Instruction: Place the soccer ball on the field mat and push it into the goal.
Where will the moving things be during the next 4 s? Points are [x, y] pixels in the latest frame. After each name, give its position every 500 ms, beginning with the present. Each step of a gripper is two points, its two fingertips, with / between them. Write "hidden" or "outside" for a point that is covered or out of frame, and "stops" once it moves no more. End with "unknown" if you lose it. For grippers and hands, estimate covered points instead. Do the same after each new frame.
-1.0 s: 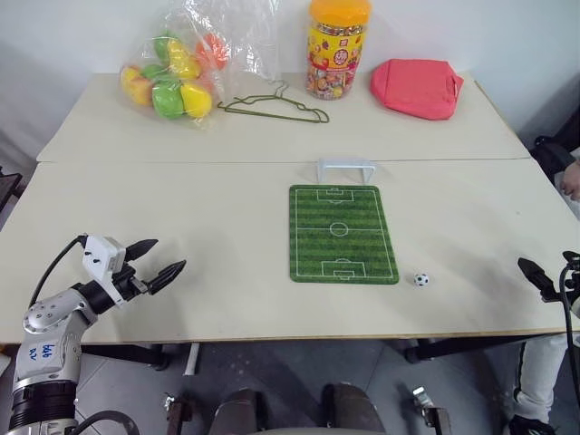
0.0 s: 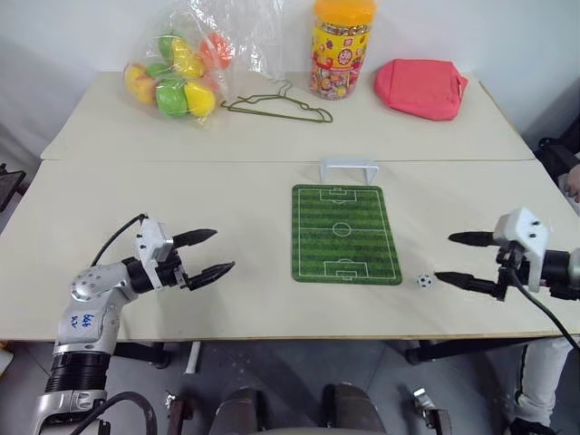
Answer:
small black and white soccer ball: [424, 281] [427, 282] [422, 266] [350, 262] [348, 263] [350, 262] [351, 264] [352, 265] hidden
left gripper: [217, 231]/[235, 263] [227, 245]/[242, 278] [227, 242]/[241, 279] [243, 245]/[250, 291] [242, 251]/[249, 295] [244, 246]/[251, 291] [245, 244]/[252, 289] [244, 242]/[251, 286] [241, 236]/[250, 279]
right gripper: [449, 237]/[434, 274] [419, 262]/[416, 293] [413, 259]/[412, 274] [341, 256]/[343, 270] [338, 258]/[340, 273] [336, 250]/[339, 273] [339, 255]/[340, 271] [345, 251]/[345, 254] [350, 194]/[350, 197]

